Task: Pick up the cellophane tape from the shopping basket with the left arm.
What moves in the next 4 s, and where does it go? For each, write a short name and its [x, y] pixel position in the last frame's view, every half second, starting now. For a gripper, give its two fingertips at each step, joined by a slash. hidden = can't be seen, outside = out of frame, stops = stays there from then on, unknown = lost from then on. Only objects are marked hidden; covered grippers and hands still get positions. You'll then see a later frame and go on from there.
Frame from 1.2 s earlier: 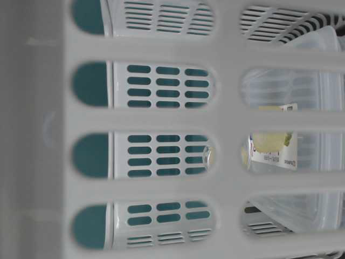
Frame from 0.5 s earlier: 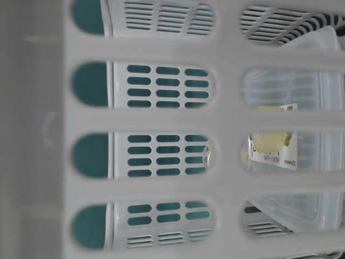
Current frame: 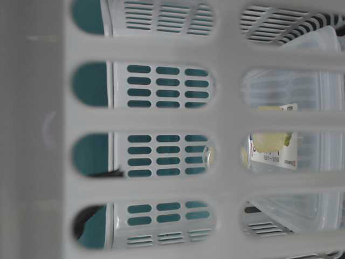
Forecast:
yellow cellophane tape roll: [269, 129] [270, 129] [271, 129] [266, 128] [213, 127] [90, 138] [82, 140] stops
black robot gripper: [124, 174]/[119, 170] [186, 161]/[180, 154] [247, 148]/[241, 137] [289, 136]/[282, 123] [230, 135]/[224, 121] [101, 143]/[98, 128] [95, 145]/[92, 129] stops

